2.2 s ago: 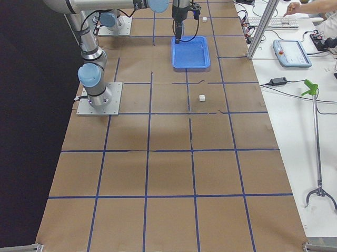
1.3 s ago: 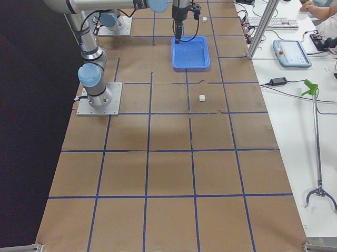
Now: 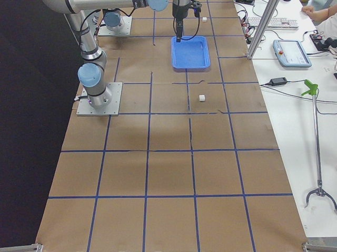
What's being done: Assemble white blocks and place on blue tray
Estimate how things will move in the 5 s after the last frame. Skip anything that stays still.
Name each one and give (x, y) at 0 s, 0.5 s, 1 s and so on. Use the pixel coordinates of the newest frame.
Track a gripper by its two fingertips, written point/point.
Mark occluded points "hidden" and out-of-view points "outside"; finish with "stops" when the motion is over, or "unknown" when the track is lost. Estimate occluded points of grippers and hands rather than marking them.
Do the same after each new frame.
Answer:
small white block: (204, 19) (204, 19) (204, 19) (204, 19) (204, 19) (204, 19) hidden hidden hidden (192, 38) (189, 44)
robot's left gripper: outside outside (202, 3)/(202, 9) (201, 13)/(200, 19) (204, 16)/(202, 22) (203, 19)/(202, 24) (203, 20)/(203, 22) (203, 17)/(202, 19) (200, 20)/(197, 22) (194, 35)/(190, 36) (190, 45)/(186, 45)
robot's right gripper: (178, 32)/(178, 42) (178, 32)/(178, 42) (178, 32)/(178, 42) (177, 32)/(179, 42) (177, 33)/(181, 43) (178, 39)/(188, 48) (186, 53)/(202, 58) (196, 64)/(213, 63) (200, 79)/(216, 79) (196, 92)/(210, 91) (196, 96)/(210, 95)

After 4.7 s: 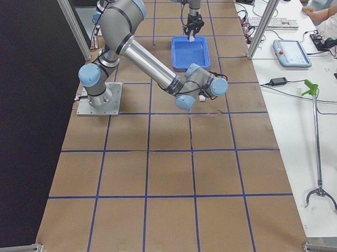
small white block: (192, 38) (187, 47) (188, 51) (188, 52) (188, 52) (188, 52) (188, 52) (188, 52) (188, 52) hidden hidden
robot's left gripper: (192, 40)/(188, 40) (188, 47)/(184, 47) (189, 51)/(184, 52) (190, 52)/(185, 53) (195, 47)/(184, 49) (194, 29)/(182, 31) (188, 8)/(176, 10) outside outside outside outside
robot's right gripper: (196, 93)/(209, 93) (196, 97)/(210, 96) (196, 98)/(209, 98) (197, 98)/(206, 98) (198, 98)/(204, 98) (201, 93)/(206, 93) (198, 78)/(203, 77) (192, 62)/(197, 62) (189, 52)/(194, 52) (186, 52)/(191, 52) (187, 54)/(192, 54)

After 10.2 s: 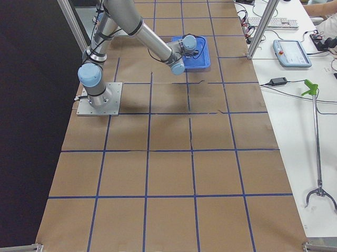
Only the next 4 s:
robot's right gripper: (185, 56)/(190, 56) (184, 55)/(191, 55) (186, 52)/(196, 53) (187, 50)/(199, 54) (186, 50)/(194, 58) (183, 46)/(186, 56) (180, 37)/(182, 46) stops

